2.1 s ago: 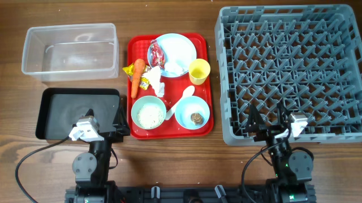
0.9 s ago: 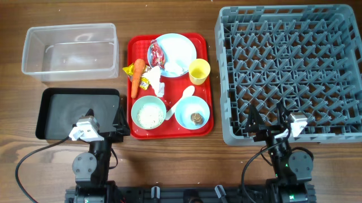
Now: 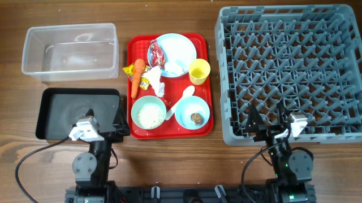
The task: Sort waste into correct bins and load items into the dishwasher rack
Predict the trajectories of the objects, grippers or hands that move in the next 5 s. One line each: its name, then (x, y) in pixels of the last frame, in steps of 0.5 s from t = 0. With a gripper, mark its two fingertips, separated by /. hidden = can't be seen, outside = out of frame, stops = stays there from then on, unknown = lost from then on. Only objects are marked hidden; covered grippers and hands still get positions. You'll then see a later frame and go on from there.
robot's left gripper: (91, 110)/(118, 106) (91, 110)/(118, 106) (91, 110)/(118, 106) (91, 110)/(118, 106) (91, 110)/(118, 106) (91, 110)/(118, 106) (97, 107)/(124, 106) (86, 103)/(116, 102) (84, 76)/(117, 68) (110, 70)/(134, 63) (128, 71)/(138, 70)

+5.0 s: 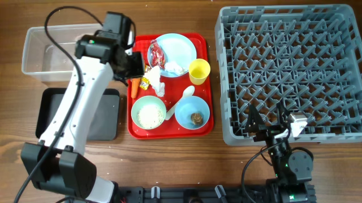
robot's left gripper: (128, 71)/(138, 70) (128, 75)/(139, 73) (130, 79)/(140, 78) (132, 77)/(142, 77) (132, 77)/(142, 78) (134, 78)/(140, 78) (133, 76)/(139, 76) (131, 71)/(137, 71) (131, 73)/(137, 73) (131, 68)/(136, 68) (130, 66)/(134, 66)

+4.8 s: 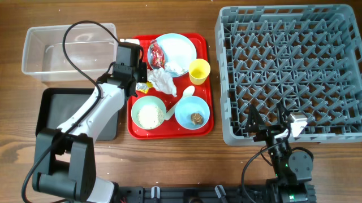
orange carrot: hidden hidden hidden hidden hidden hidden hidden (71, 105) (74, 110) (73, 112) (72, 114)
robot's left gripper: (131, 65)/(135, 66) (119, 63)/(124, 62) (77, 100)/(81, 96) (57, 111)/(60, 106) (65, 106)/(68, 102) (64, 107)/(66, 103) (67, 111)/(70, 106) (70, 111)/(74, 105) (68, 113)/(74, 101) (67, 109)/(67, 108) (64, 122)/(65, 122)

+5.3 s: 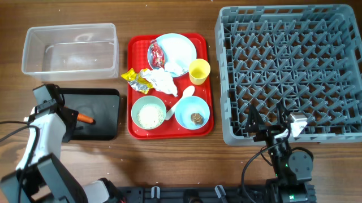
orange carrot: (72, 114) (74, 109) (78, 102) (79, 101) (79, 102) (79, 101) (80, 99) stops
robot's left gripper: (66, 129)/(66, 129) (71, 123)/(71, 123) (76, 108)/(76, 108) (79, 109)/(79, 109) (79, 110)/(79, 110) (80, 111)/(80, 111) (79, 105)/(79, 105) (81, 103)/(81, 103) (84, 101)/(84, 101) (75, 101)/(75, 101) (105, 80)/(105, 80)

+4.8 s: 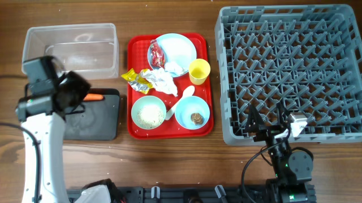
robot's left gripper: (83, 87)/(83, 87) (141, 88)/(142, 88) (163, 106)/(164, 106) (166, 105)/(167, 105) (167, 104)/(168, 104) (161, 105)/(165, 105) (162, 107)/(168, 106) (161, 107)/(168, 106) (161, 109)/(167, 108) (160, 113)/(167, 112) (162, 113)/(165, 113)

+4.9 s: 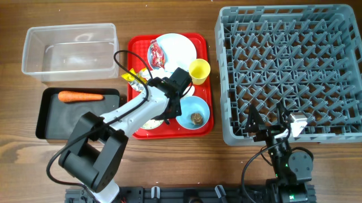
green bowl of rice: (149, 112) (149, 112) (149, 113) (148, 114) (145, 113) (141, 107) (98, 105) (69, 105) (65, 108) (61, 111) (58, 113)
robot's left gripper: (161, 113)/(166, 113) (161, 113)/(166, 112) (162, 113)/(165, 112) (162, 112)/(162, 112) (159, 111)/(159, 111) (159, 105)/(159, 105) (122, 90)/(122, 90) (70, 93)/(70, 93) (65, 97)/(65, 97) (66, 98)/(66, 98) (61, 109)/(61, 109)

